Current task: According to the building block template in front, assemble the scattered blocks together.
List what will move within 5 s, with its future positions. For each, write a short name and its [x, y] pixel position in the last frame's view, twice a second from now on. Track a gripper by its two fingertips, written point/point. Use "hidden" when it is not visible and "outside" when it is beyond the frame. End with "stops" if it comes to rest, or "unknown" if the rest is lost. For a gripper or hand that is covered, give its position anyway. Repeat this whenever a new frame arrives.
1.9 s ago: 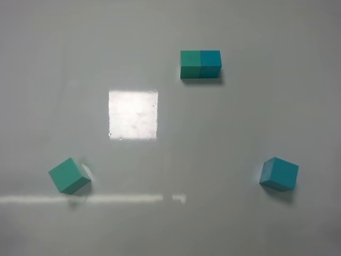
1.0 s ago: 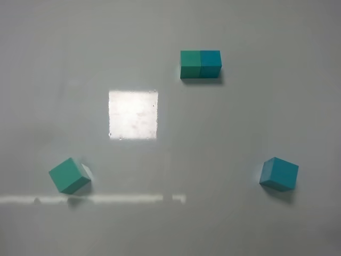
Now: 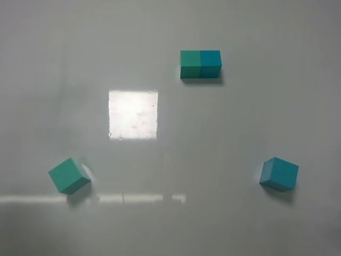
green cube: [70, 176] [70, 176] [70, 176] [70, 176] [70, 176] [70, 176] [70, 176] [73, 165] [76, 152] [94, 134] [147, 101]
left gripper: outside outside [63, 143]/[48, 107] [66, 163]/[40, 127] [66, 175]/[40, 141] [73, 171]/[47, 133] [82, 188]/[58, 154] [85, 178]/[63, 148] [87, 163]/[68, 137] [102, 142]/[86, 120] [155, 110]/[141, 91]

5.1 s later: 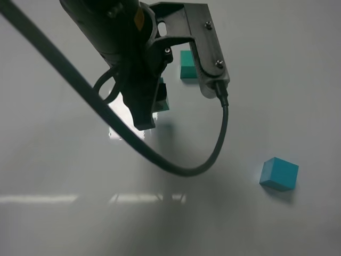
green cube: [156, 96] [165, 117] [174, 124] stops
left gripper: [163, 105]/[149, 87] [173, 122]/[158, 108] [183, 130]/[167, 116] [185, 133]/[164, 117] [186, 130]/[159, 115] [134, 86]/[113, 78] [30, 44]/[6, 23] outside outside outside outside

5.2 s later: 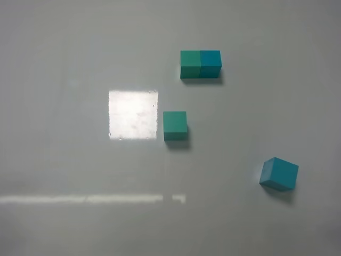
blue cube: [279, 174] [279, 174] [279, 174] [279, 174] [279, 174] [279, 174] [279, 171] [278, 167] [270, 125] [229, 117] [211, 112]
right gripper: outside outside outside [312, 174]/[325, 132] [285, 177]/[297, 135] [275, 186]/[287, 145] [276, 187]/[287, 151] [277, 183]/[285, 155] [271, 140]/[275, 113] [232, 129]/[231, 104] [214, 124]/[213, 100]

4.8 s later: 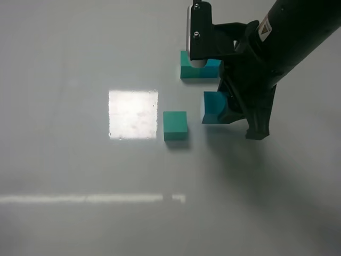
green cube: [175, 126] [176, 126] [176, 126] [174, 126] [173, 126] [170, 127] [168, 128] [168, 128] [168, 128] [168, 128] [172, 127]
blue cube: [216, 108] [201, 120] [199, 121] [197, 123] [196, 124] [194, 127] [191, 129] [191, 129] [191, 129] [191, 128] [195, 128]
right gripper: [219, 120]/[217, 96] [205, 131]/[203, 109] [202, 132]/[200, 111] [201, 134]/[200, 112] [199, 136]/[199, 114] [196, 141]/[198, 114] [192, 148]/[197, 110] [181, 146]/[189, 107] [175, 147]/[184, 110] [173, 144]/[181, 114] [178, 140]/[183, 117]

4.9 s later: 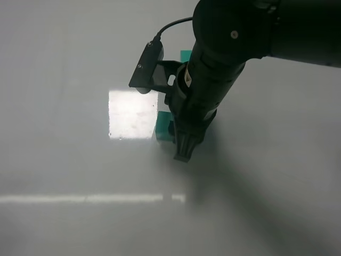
green cube: [168, 126] [189, 128] [184, 127] stops
blue cube: [191, 128] [212, 126] [207, 126] stops
right gripper: [174, 141]/[180, 117] [198, 136]/[198, 115] [194, 134]/[193, 114] [190, 140]/[191, 116] [190, 140]/[191, 115] [190, 147]/[191, 109] [206, 112]/[218, 77] [291, 84]/[301, 56] [327, 96]/[338, 77] outside outside

